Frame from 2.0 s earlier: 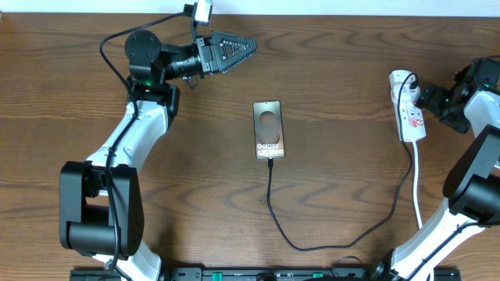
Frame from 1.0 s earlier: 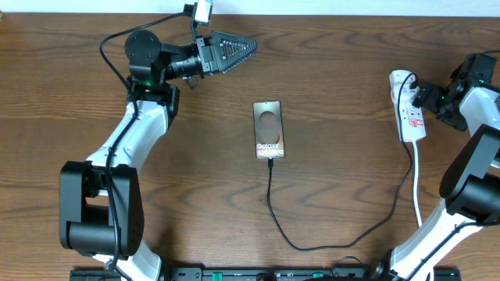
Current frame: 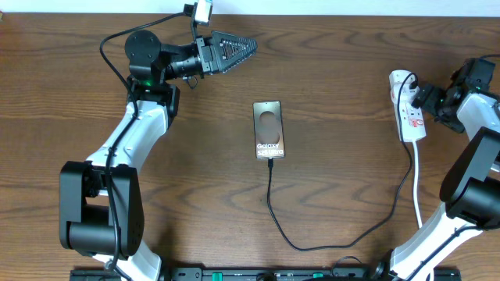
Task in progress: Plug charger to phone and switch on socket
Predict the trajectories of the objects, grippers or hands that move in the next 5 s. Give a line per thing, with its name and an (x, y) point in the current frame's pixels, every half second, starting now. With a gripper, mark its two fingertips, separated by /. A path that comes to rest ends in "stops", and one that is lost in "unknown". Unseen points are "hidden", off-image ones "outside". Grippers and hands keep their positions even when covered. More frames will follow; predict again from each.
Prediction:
robot's right gripper: (417, 102)/(448, 120) (414, 105)/(445, 123) (390, 114)/(424, 126) (399, 115)/(437, 125) (405, 119)/(443, 127) (405, 119)/(444, 127) (446, 87)/(494, 100) (444, 94)/(493, 107) (392, 69)/(439, 69) (341, 143)/(376, 134) (334, 184)/(368, 177)

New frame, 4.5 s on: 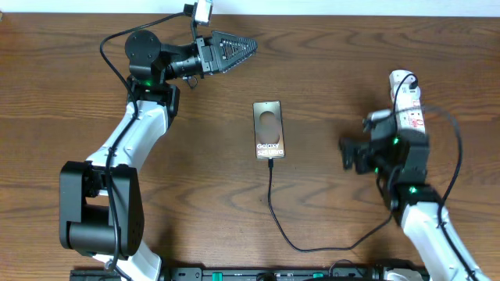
robot's left gripper: (254, 48)/(256, 46) (254, 48)/(256, 46) (254, 48)/(256, 46) (254, 48)/(256, 46) (254, 48)/(256, 46) (254, 48)/(256, 46) (250, 48)/(253, 47) (217, 82)/(241, 73) (178, 93)/(212, 94) (169, 146)/(202, 151) (153, 159)/(188, 161)
robot's right gripper: (341, 143)/(376, 134) (334, 184)/(368, 177) (336, 184)/(371, 178) (349, 165)/(391, 156) stops

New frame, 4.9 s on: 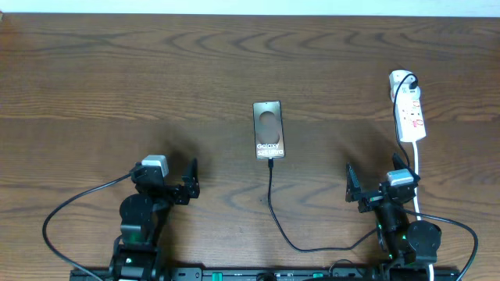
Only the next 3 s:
robot's left gripper: (157, 156)/(191, 159) (131, 162)/(168, 159) (120, 160)/(160, 157) stops

